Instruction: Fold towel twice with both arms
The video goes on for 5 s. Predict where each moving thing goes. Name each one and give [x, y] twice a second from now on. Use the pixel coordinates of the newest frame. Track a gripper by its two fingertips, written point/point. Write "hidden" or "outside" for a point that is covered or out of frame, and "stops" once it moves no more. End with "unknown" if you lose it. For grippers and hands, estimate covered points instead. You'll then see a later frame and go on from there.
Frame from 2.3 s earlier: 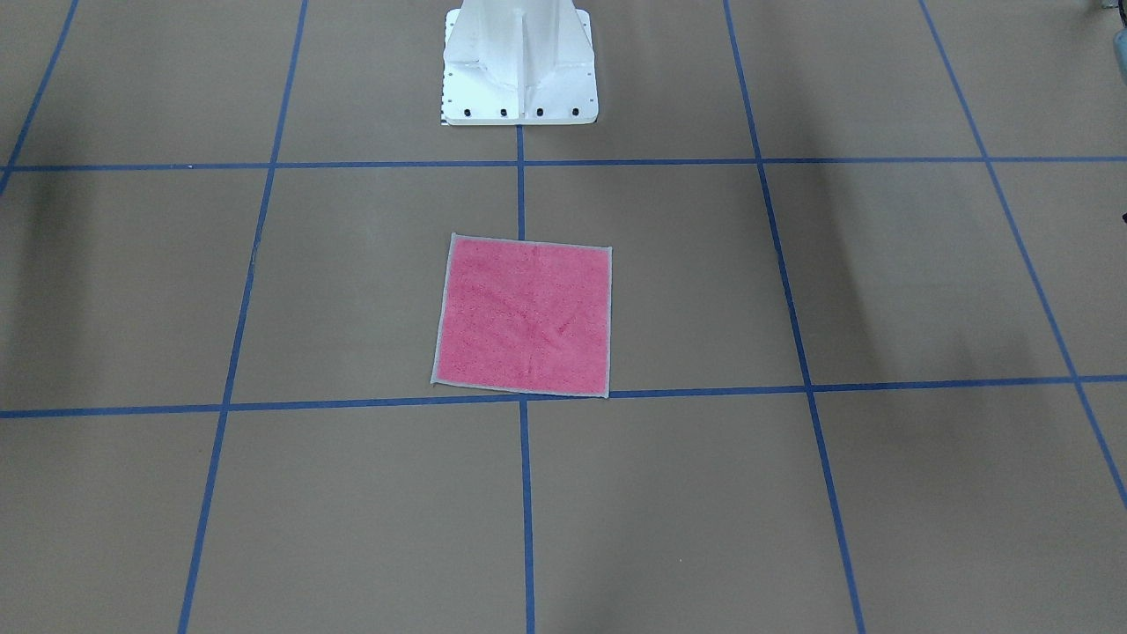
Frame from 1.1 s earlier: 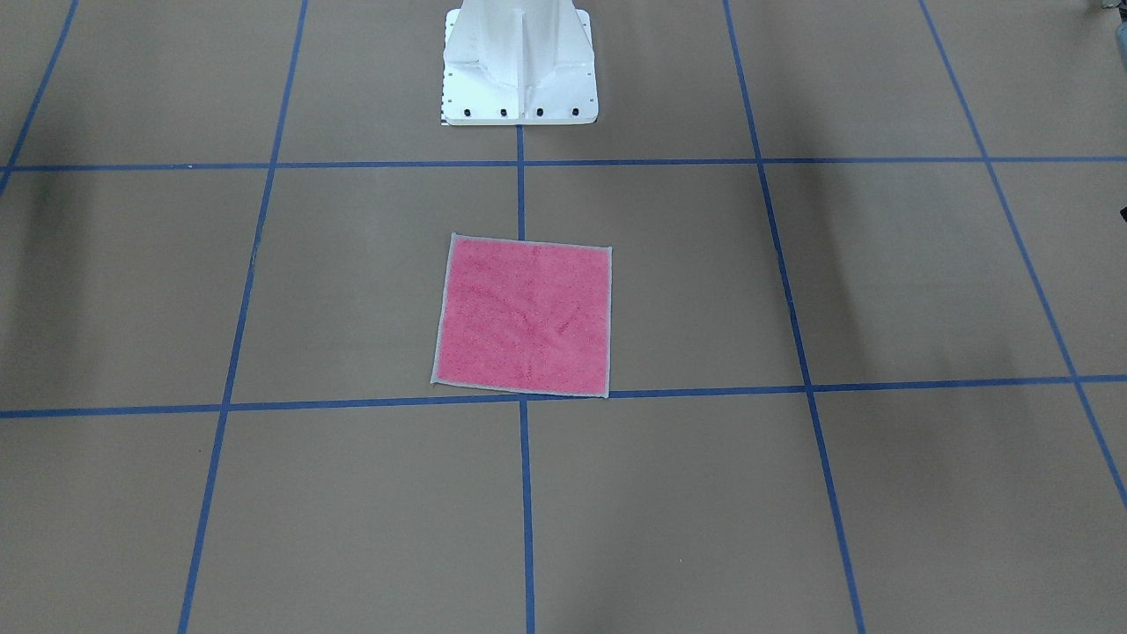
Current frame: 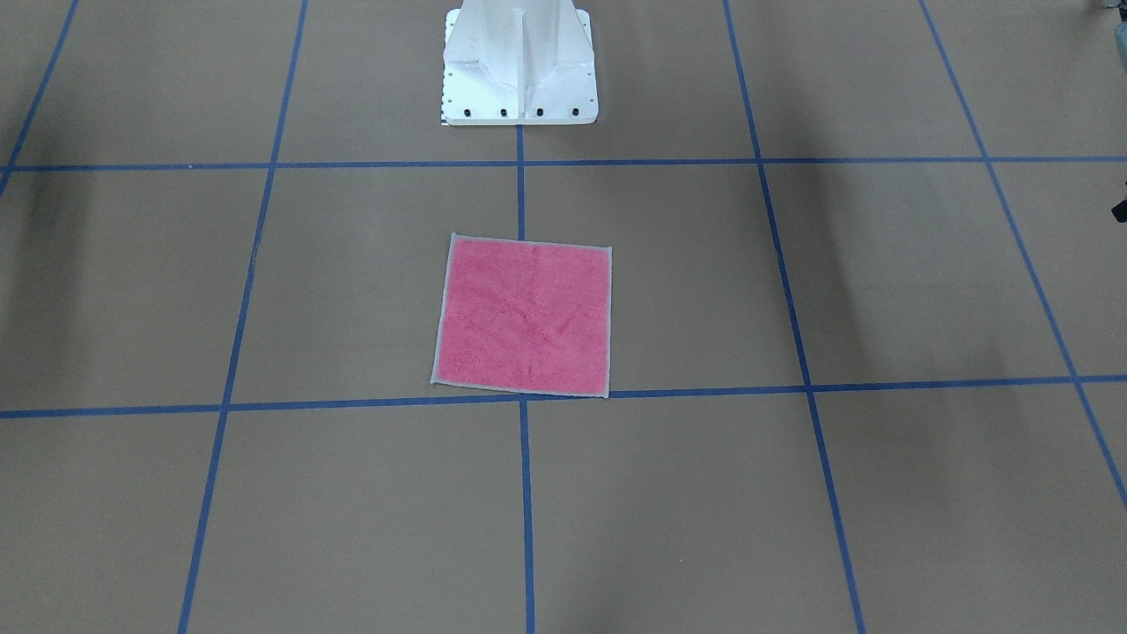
robot's left gripper: outside/[1116, 218] outside/[1087, 239] [1001, 257]/[951, 261] [885, 261]/[836, 269] [811, 266]/[763, 279] [794, 266]/[746, 281] [789, 266]/[741, 281] stops
robot's right gripper: outside outside [31, 256]/outside [212, 278]/[152, 276] [400, 261]/[348, 250] [473, 253]/[427, 232] [480, 252]/[442, 228] [478, 253]/[446, 229] [477, 249]/[450, 227] [470, 245]/[458, 235] [464, 243]/[459, 239]

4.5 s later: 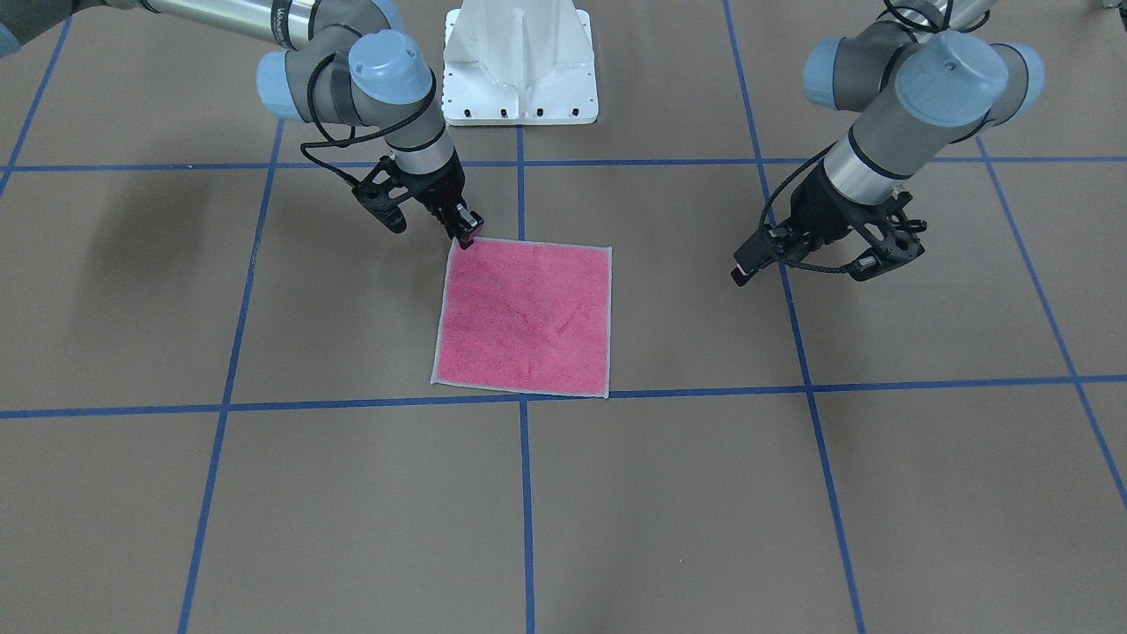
robot's left gripper: [785, 265]/[737, 281] [785, 265]/[737, 281] [785, 265]/[738, 281] [785, 265]/[738, 281] [784, 265]/[737, 282] [748, 268]/[701, 288] [668, 256]/[621, 278] [615, 226]/[574, 248] [596, 229]/[568, 244] [598, 221]/[551, 242] [591, 220]/[545, 240]
robot's right gripper: [469, 245]/[458, 236] [464, 243]/[459, 239] [464, 245]/[457, 239] [465, 246]/[454, 237] [463, 238]/[460, 236] [455, 227]/[454, 226] [439, 229]/[439, 228] stops

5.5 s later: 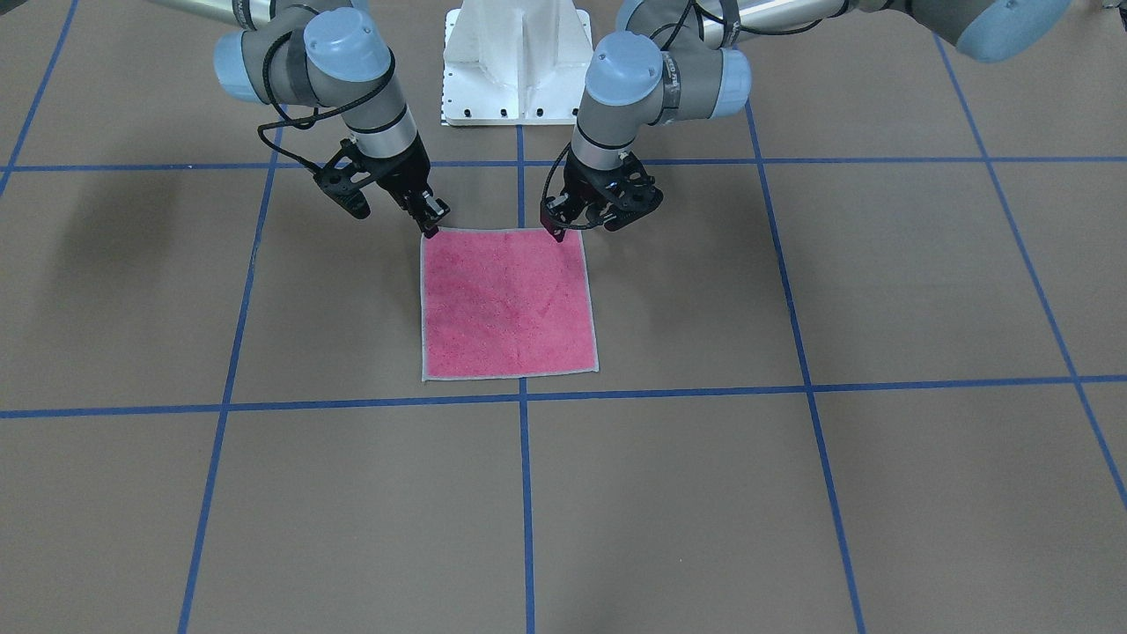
pink and grey towel: [507, 303] [507, 303] [507, 303] [506, 301] [506, 300] [505, 290] [505, 279] [505, 298] [505, 307] stops
robot's left gripper: [589, 222]/[555, 239] [587, 223]/[561, 237] [581, 228]/[569, 234] [574, 230]/[574, 230] [568, 222]/[568, 222] [572, 207]/[572, 207] [571, 202]/[571, 202] [567, 241]/[567, 241] [580, 288]/[579, 288] [584, 308]/[584, 308] [585, 317]/[585, 317]
robot's right gripper: [433, 233]/[432, 232] [433, 233]/[432, 232] [433, 233]/[432, 232] [433, 233]/[432, 232] [432, 231]/[431, 230] [429, 218]/[428, 217] [435, 204]/[434, 204] [429, 232]/[428, 231] [432, 274]/[431, 273] [435, 298]/[434, 298] [435, 306]/[434, 305]

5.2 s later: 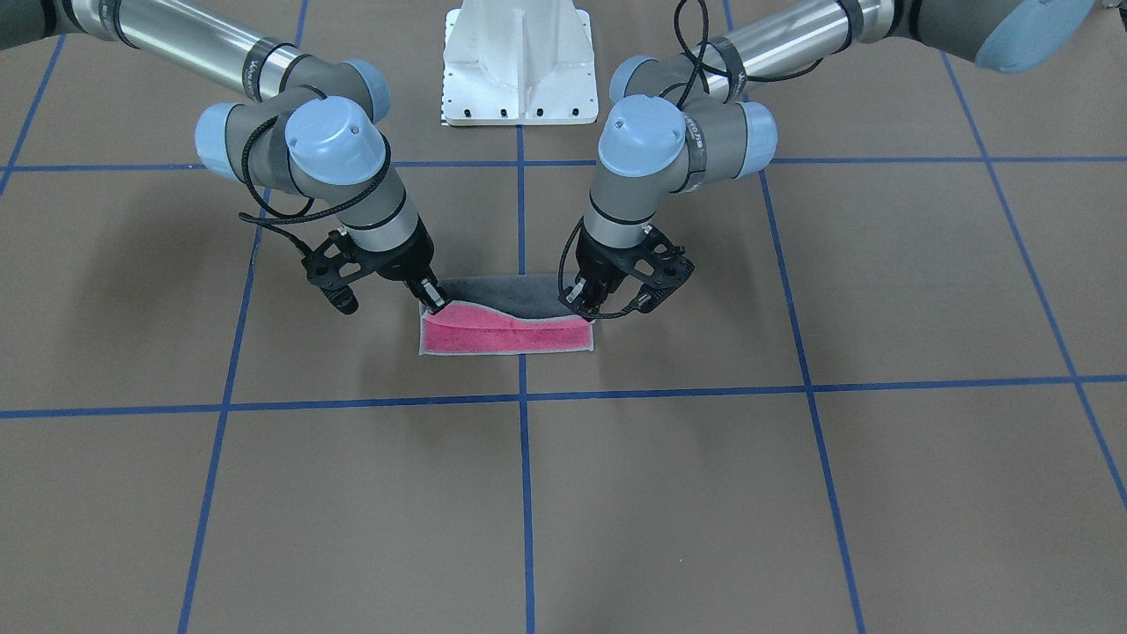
robot's left gripper: [586, 318]/[586, 318] [585, 319]/[585, 320] [586, 320]/[582, 324] [594, 313]/[562, 336] [591, 308]/[557, 331] [591, 306]/[557, 330] [592, 306]/[557, 330] [595, 307]/[559, 331] stops
robot's right gripper: [437, 308]/[436, 307] [436, 316]/[436, 315] [444, 331]/[433, 316] [446, 333]/[426, 306] [438, 292]/[425, 267] [447, 282]/[439, 260] [447, 284]/[442, 267] [445, 284]/[442, 274] stops

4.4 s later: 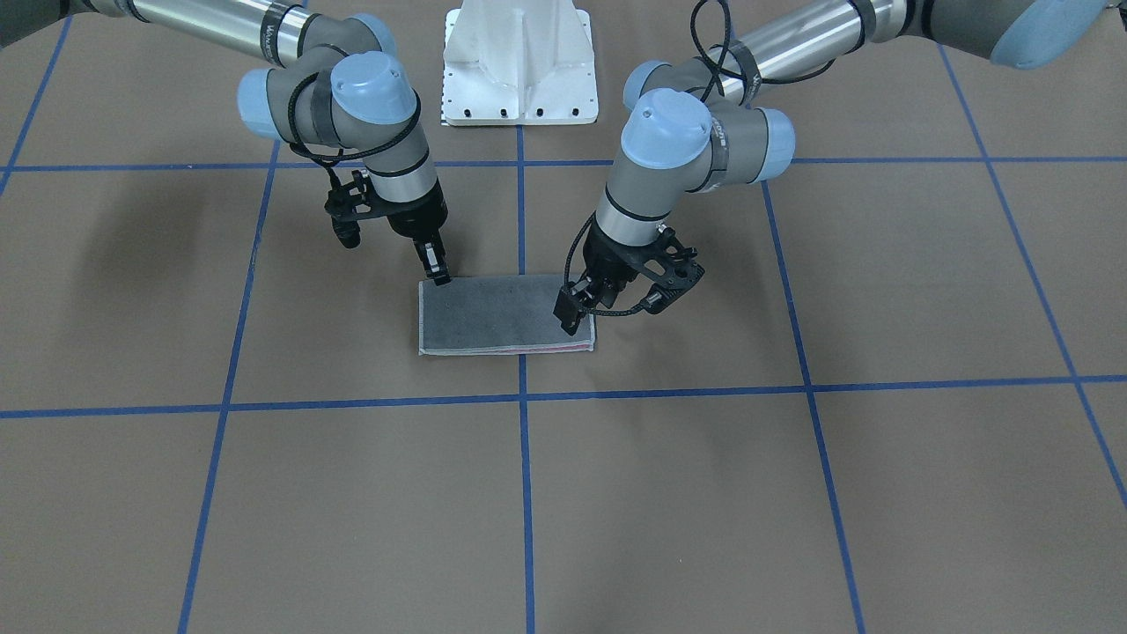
pink and grey towel: [505, 315] [505, 315] [505, 315] [505, 315] [507, 312] [509, 305] [512, 272] [514, 243] stops
robot's left gripper: [602, 307]/[568, 332] [602, 306]/[567, 331] [602, 307]/[568, 331] [602, 306]/[567, 331] [602, 306]/[567, 331] [600, 306]/[565, 330] [593, 300]/[557, 323] [587, 289]/[551, 311] [591, 275]/[556, 298] [591, 249]/[561, 267] [591, 243]/[567, 257]
robot's right gripper: [443, 281]/[443, 281] [446, 277]/[446, 277] [443, 289]/[440, 278] [442, 294]/[437, 278] [441, 286]/[440, 282] [450, 268]/[449, 268] [477, 202]/[477, 202] [502, 168]/[493, 154] [475, 216]/[455, 178] [426, 280]/[405, 238] [421, 291]/[399, 249]

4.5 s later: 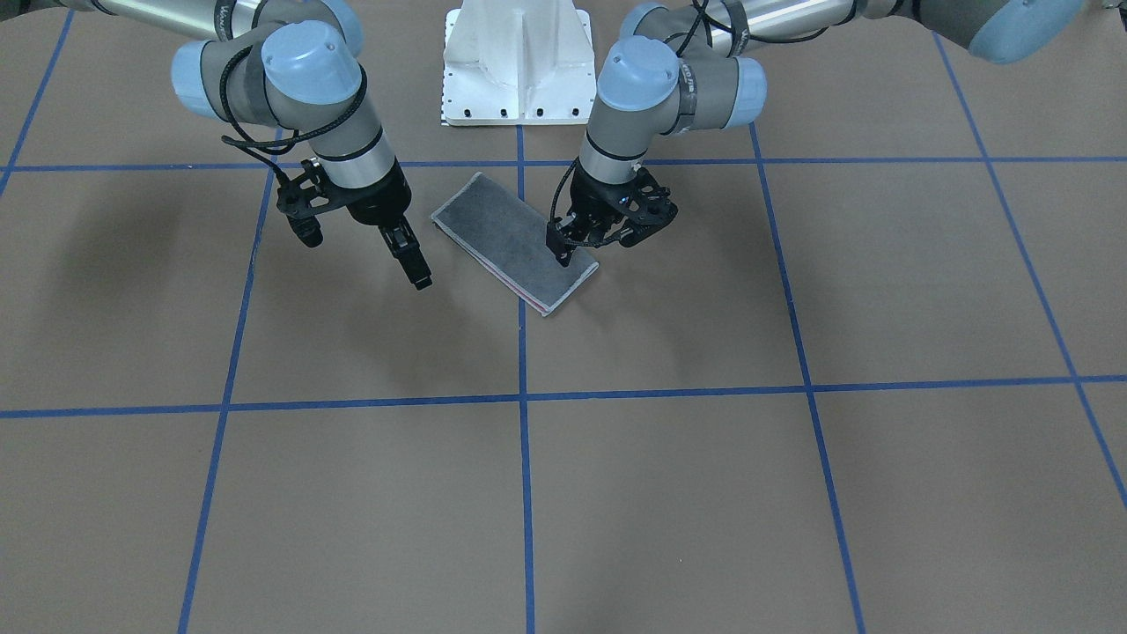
pink and grey towel: [514, 243] [514, 243] [514, 243] [515, 245] [522, 259] [529, 273] [535, 292] [540, 315] stops
robot's left gripper: [591, 248]/[561, 265] [591, 243]/[567, 257] [589, 247]/[569, 258] [583, 252]/[576, 255] [578, 254]/[577, 254] [574, 281]/[574, 281] [564, 339]/[564, 340] [567, 373]/[560, 376] [589, 355]/[544, 374] [607, 285]/[564, 309] [598, 247]/[564, 270]
robot's right gripper: [425, 282]/[403, 240] [421, 291]/[399, 249] [420, 291]/[399, 249] [420, 292]/[399, 249] [419, 293]/[397, 250] [406, 302]/[386, 258] [394, 309]/[376, 265] [392, 311]/[373, 266] [388, 315]/[370, 270] [380, 321]/[358, 277] [357, 320]/[321, 281]

